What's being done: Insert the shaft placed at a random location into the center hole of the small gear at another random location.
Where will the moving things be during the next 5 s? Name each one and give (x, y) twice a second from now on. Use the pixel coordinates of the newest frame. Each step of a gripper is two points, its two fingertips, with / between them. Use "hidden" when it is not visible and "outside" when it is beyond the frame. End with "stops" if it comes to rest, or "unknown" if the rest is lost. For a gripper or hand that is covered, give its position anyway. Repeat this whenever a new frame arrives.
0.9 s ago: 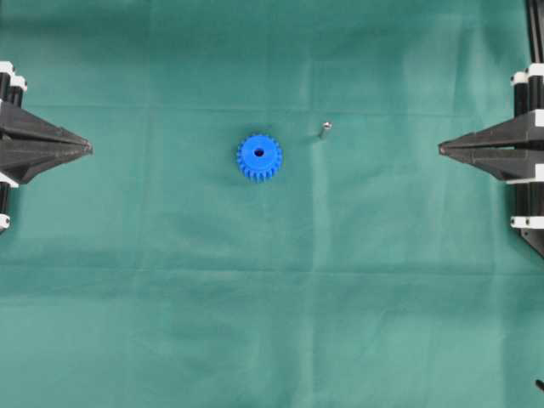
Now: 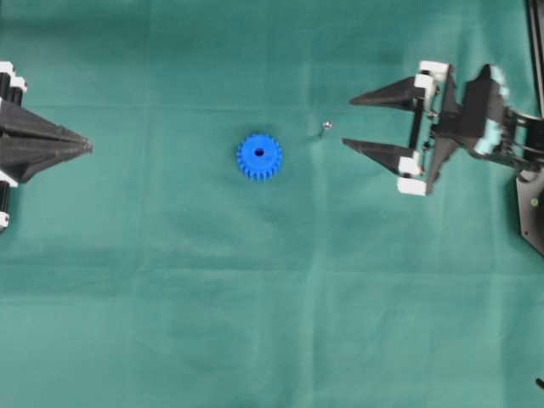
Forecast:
small metal shaft: (326, 130) (326, 130) (326, 130) (326, 127) (326, 121) (317, 123) (263, 138) (253, 140) (250, 144) (254, 139) (256, 142)
robot's right gripper: (345, 142)/(356, 95) (317, 139)/(330, 103) (320, 132)/(330, 109) (324, 129)/(329, 116) (321, 119)/(327, 105) (311, 121)/(316, 107) (255, 136)/(259, 121) (245, 140)/(249, 125) (245, 145)/(248, 130) (246, 138)/(250, 123) (249, 142)/(252, 126)

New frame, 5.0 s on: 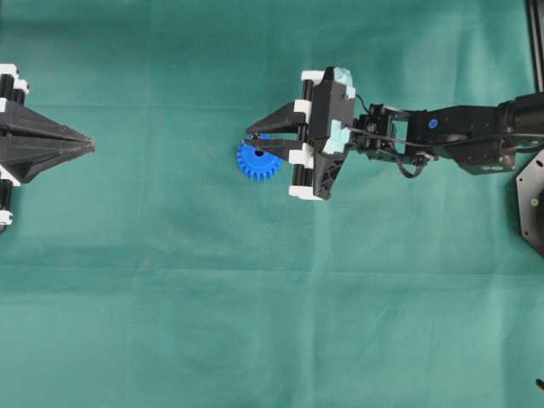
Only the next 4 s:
small metal shaft: (256, 142) (256, 146) (257, 149) (258, 151) stops
robot's right gripper: (248, 142)/(252, 126) (248, 147)/(251, 132) (249, 149)/(252, 134) (251, 152)/(254, 138) (251, 153)/(255, 139) (249, 166)/(258, 128) (244, 161)/(255, 116) (258, 165)/(268, 118) (327, 165)/(335, 116)

